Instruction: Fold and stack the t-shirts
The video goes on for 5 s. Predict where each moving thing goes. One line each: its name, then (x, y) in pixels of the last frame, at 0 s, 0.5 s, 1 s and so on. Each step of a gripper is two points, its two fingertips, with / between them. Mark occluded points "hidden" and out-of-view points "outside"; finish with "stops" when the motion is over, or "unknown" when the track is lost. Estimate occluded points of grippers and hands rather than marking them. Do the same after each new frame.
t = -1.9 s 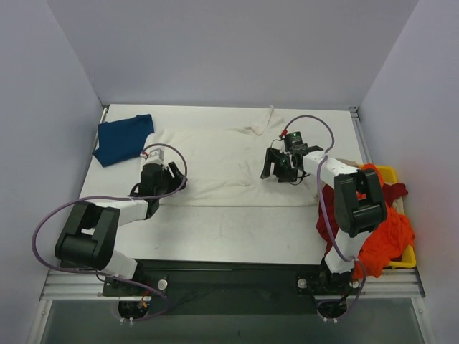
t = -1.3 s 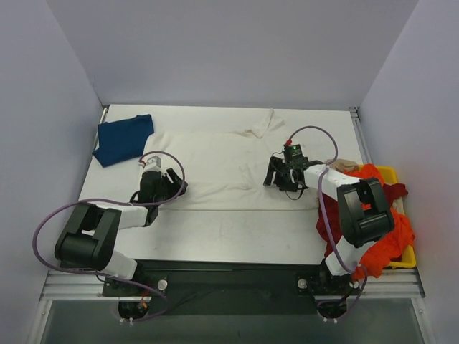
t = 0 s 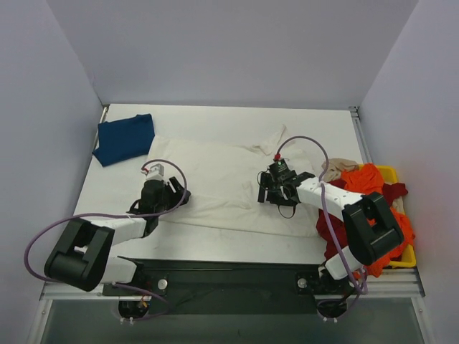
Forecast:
white t-shirt: (233, 186) (233, 188) (232, 194) (231, 200) (230, 204) (230, 204) (230, 207) stops
robot's left gripper: (176, 197)/(190, 192) (173, 204)/(186, 199) (171, 213)/(184, 206) (170, 221)/(184, 215) (177, 211)/(193, 208) (180, 212)/(195, 208) (176, 220)/(190, 215) (171, 197)/(189, 191) (156, 180)/(173, 172) (149, 180)/(167, 172) (145, 182)/(162, 173)
robot's right gripper: (261, 201)/(277, 203) (261, 203)/(275, 206) (258, 210)/(273, 213) (262, 223)/(277, 225) (263, 220)/(280, 221) (263, 222)/(279, 223) (263, 222)/(279, 223) (262, 201)/(279, 203) (275, 142)/(287, 145) (270, 146)/(280, 149) (273, 147)/(275, 148)

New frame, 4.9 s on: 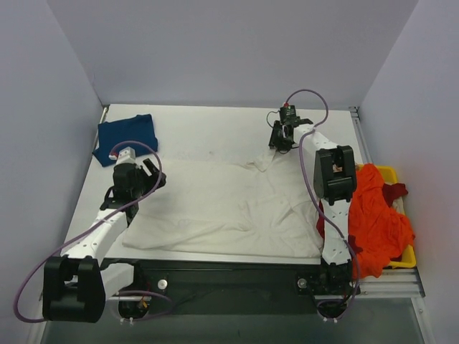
white t-shirt: (228, 208) (228, 208) (228, 208) (228, 208) (228, 207) (229, 203) (231, 197) (232, 201) (232, 206) stops
robot's left gripper: (148, 183)/(164, 174) (144, 162)/(156, 156) (144, 159)/(153, 156) (140, 161)/(149, 157) (146, 157)/(146, 157) (150, 157)/(150, 157) (155, 148)/(155, 148) (153, 157)/(153, 157) (147, 170)/(147, 170) (142, 180)/(143, 179) (135, 181)/(149, 174)
robot's right gripper: (271, 146)/(276, 147) (275, 150)/(275, 150) (276, 150)/(276, 150) (275, 151)/(275, 151) (275, 151)/(275, 151) (283, 137)/(283, 137) (286, 120)/(286, 120) (299, 147)/(299, 147) (307, 178)/(307, 178) (302, 198)/(302, 198) (290, 199)/(302, 201)

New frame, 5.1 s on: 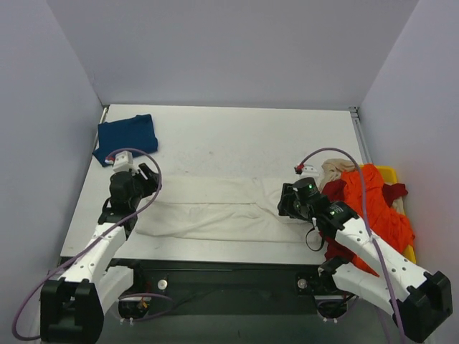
robot's left gripper: (144, 180)/(159, 174) (160, 183)/(173, 178) (162, 180)/(176, 175) (163, 180)/(176, 175) stops
robot's right gripper: (280, 206)/(289, 207) (260, 219)/(267, 218) (269, 214)/(276, 213) (276, 213)/(282, 213) (277, 212)/(278, 212) (275, 209)/(284, 208) (260, 221)/(268, 219) (269, 216)/(277, 216) (272, 216)/(279, 215) (274, 214)/(281, 213) (276, 212)/(281, 212)

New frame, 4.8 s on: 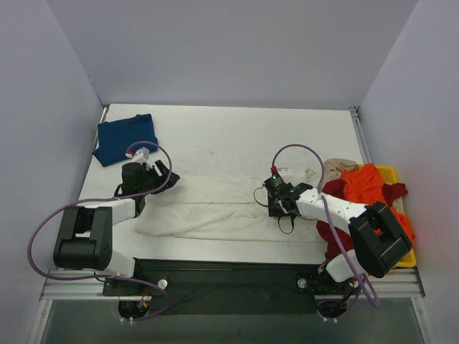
robot's left gripper: (166, 181)/(179, 176) (166, 181)/(179, 176) (166, 181)/(179, 176) (167, 181)/(179, 175) (166, 180)/(179, 175) (167, 182)/(179, 176) (166, 182)/(178, 176) (163, 181)/(174, 174) (156, 181)/(166, 172) (145, 183)/(156, 172) (170, 172)/(186, 168)
robot's right gripper: (276, 213)/(282, 212) (276, 213)/(280, 213) (275, 216)/(275, 216) (269, 219)/(269, 219) (260, 220)/(272, 219) (278, 165)/(296, 168) (295, 171)/(308, 174) (307, 176)/(310, 177) (303, 172)/(303, 172) (293, 162)/(293, 162) (294, 157)/(307, 160)

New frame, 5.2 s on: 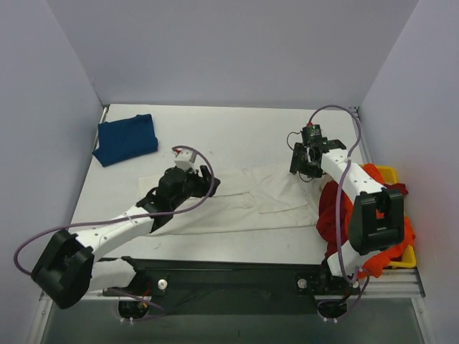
robot's left gripper: (203, 179)/(219, 180) (249, 197)/(261, 202) (252, 205)/(262, 208) (254, 206)/(264, 209) (257, 206)/(266, 209) (258, 206)/(266, 209) (259, 206)/(267, 208) (262, 207)/(267, 208) (263, 207)/(264, 207) (258, 208)/(259, 208) (258, 208)/(259, 208)
robot's right gripper: (295, 173)/(306, 175) (297, 192)/(304, 193) (300, 192)/(306, 194) (300, 195)/(305, 196) (300, 196)/(305, 198) (300, 197)/(305, 198) (300, 198)/(305, 199) (299, 199)/(304, 200) (299, 198)/(305, 199) (300, 201)/(306, 202) (301, 203)/(307, 205)

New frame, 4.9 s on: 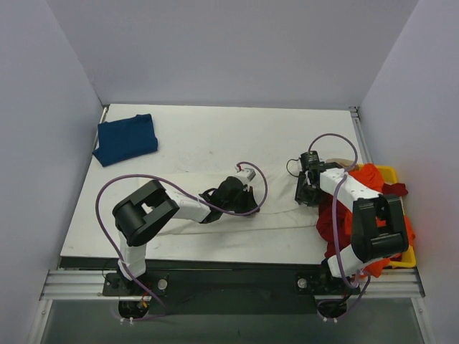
white t-shirt: (230, 201) (230, 201) (230, 201) (230, 201) (230, 201) (230, 201) (230, 201) (230, 200) (229, 191) (229, 186) (229, 186)
robot's left gripper: (258, 208)/(259, 208) (258, 208)/(258, 208) (257, 208)/(258, 208) (255, 208)/(256, 208) (253, 210)/(254, 210) (248, 210)/(257, 212) (218, 183)/(230, 184) (201, 189)/(212, 187) (198, 187)/(210, 185) (192, 186)/(204, 184) (191, 188)/(204, 186)
robot's right gripper: (301, 203)/(307, 204) (301, 204)/(307, 205) (303, 204)/(303, 204) (302, 207)/(302, 207) (301, 213)/(301, 213) (294, 214)/(307, 217) (282, 189)/(297, 191) (268, 187)/(282, 189) (267, 165)/(280, 167) (266, 162)/(279, 163) (261, 181)/(274, 182)

